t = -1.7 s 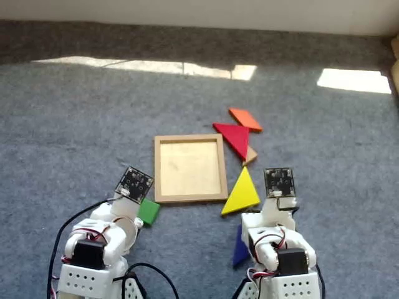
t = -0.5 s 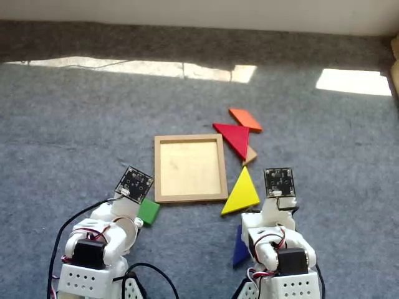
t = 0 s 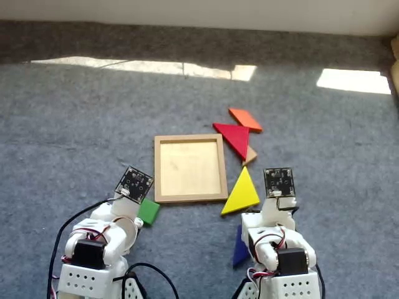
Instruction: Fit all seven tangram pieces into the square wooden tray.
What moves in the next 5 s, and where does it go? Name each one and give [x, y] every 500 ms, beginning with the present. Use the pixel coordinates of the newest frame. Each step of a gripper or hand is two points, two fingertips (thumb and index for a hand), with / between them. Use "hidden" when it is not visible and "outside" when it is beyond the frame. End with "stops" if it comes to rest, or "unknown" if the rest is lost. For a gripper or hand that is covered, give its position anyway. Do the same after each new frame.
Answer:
right gripper: [264, 223]/[271, 223] [272, 203]/[278, 204] [264, 190]/[273, 193] [240, 188]/[259, 196] [230, 189]/[259, 199] [228, 189]/[255, 199] [229, 189]/[254, 198] [223, 184]/[249, 192] [212, 177]/[240, 182] [212, 176]/[243, 180] [223, 185]/[254, 190]

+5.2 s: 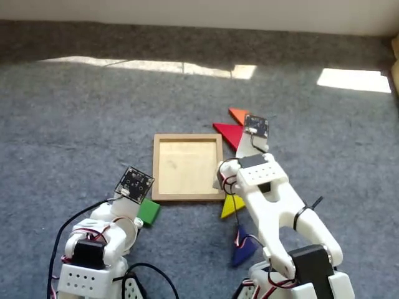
large red triangle: [236, 138] [236, 138] [236, 138] [236, 138] [236, 138] [236, 138] [236, 138] hidden hidden hidden [228, 131]
large yellow triangle: [238, 196] [241, 197] [241, 197] [241, 197] [236, 201] [218, 217] stops
right gripper: [226, 189]/[256, 193] [231, 192]/[255, 196] [232, 192]/[253, 195] [234, 192]/[252, 195] [235, 189]/[249, 192] [235, 186]/[246, 188] [228, 187]/[247, 186] [229, 175]/[248, 167] [229, 162]/[250, 148] [231, 154]/[252, 136] [234, 146]/[256, 130]

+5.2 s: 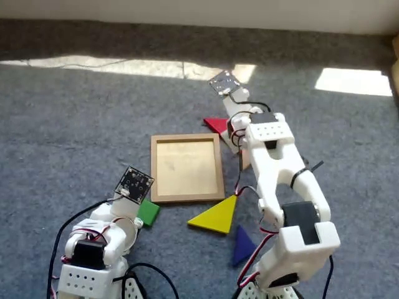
square wooden tray: [186, 168] [186, 168] [186, 168] [185, 170] [181, 175] stops
large red triangle: [229, 131] [229, 131] [229, 132] [230, 140] [237, 170] [235, 174] stops
small tan triangle: [247, 158] [247, 158] [247, 158] hidden hidden [261, 167] hidden hidden hidden hidden hidden
right gripper: [235, 141]/[258, 126] [229, 131]/[256, 121] [228, 117]/[256, 111] [229, 132]/[254, 124] [243, 155]/[267, 143] [244, 162]/[269, 151] [228, 181]/[254, 173] [223, 186]/[249, 179] [228, 185]/[254, 179] [231, 184]/[258, 177] [224, 187]/[250, 180]
human hand: outside outside [249, 294]/[274, 292] [261, 298]/[273, 297] outside outside outside outside outside outside outside

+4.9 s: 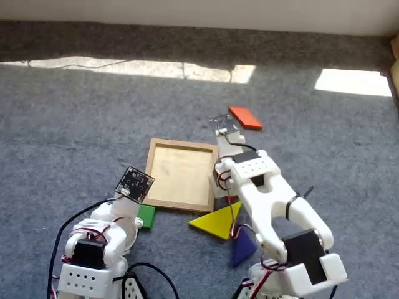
large red triangle: [236, 176] [234, 174] [234, 174] [232, 173] [231, 171] [230, 168] [229, 166] [229, 165] [228, 165] [230, 169] [236, 178]
right gripper: [224, 188]/[251, 181] [220, 183]/[246, 176] [223, 181]/[248, 174] [227, 182]/[252, 171] [228, 180]/[252, 168] [221, 181]/[245, 169] [221, 177]/[244, 164] [221, 175]/[244, 164] [222, 176]/[242, 162] [223, 175]/[242, 159] [230, 178]/[249, 163]

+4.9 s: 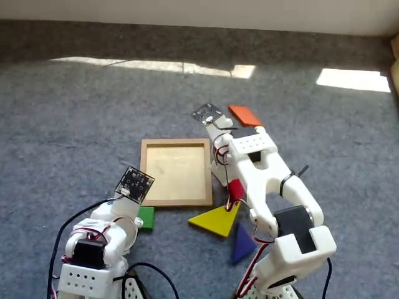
large red triangle: [234, 177] [241, 184] [241, 183] [242, 181] [242, 179] [240, 168] hidden hidden hidden [184, 183] [180, 183]
right gripper: [228, 178]/[246, 163] [239, 176]/[258, 161] [238, 182]/[257, 167] [237, 188]/[255, 172] [238, 188]/[253, 173] [230, 181]/[243, 165] [199, 190]/[207, 172] [194, 191]/[203, 173] [189, 193]/[198, 174] [186, 193]/[197, 175] [182, 193]/[192, 176]

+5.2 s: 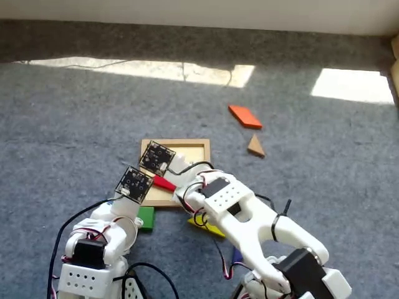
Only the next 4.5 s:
large yellow triangle: [219, 219] [219, 219] [219, 219] [219, 219] [219, 219] [219, 219] [219, 219] [219, 219] [220, 217] [226, 211]
left gripper: [123, 221]/[130, 223] [123, 221]/[130, 223] [123, 221]/[130, 223] [123, 221]/[130, 223] [123, 221]/[130, 223] [123, 221]/[130, 223] [123, 221]/[130, 223] [123, 221]/[130, 223] [96, 220]/[103, 221] [88, 221]/[95, 221]
right gripper: [179, 194]/[188, 176] [176, 192]/[188, 172] [182, 196]/[194, 176] [188, 199]/[200, 180] [196, 205]/[211, 186] [210, 213]/[228, 197] [213, 221]/[233, 205] [214, 230]/[235, 212] [211, 233]/[229, 211] [220, 228]/[235, 206]

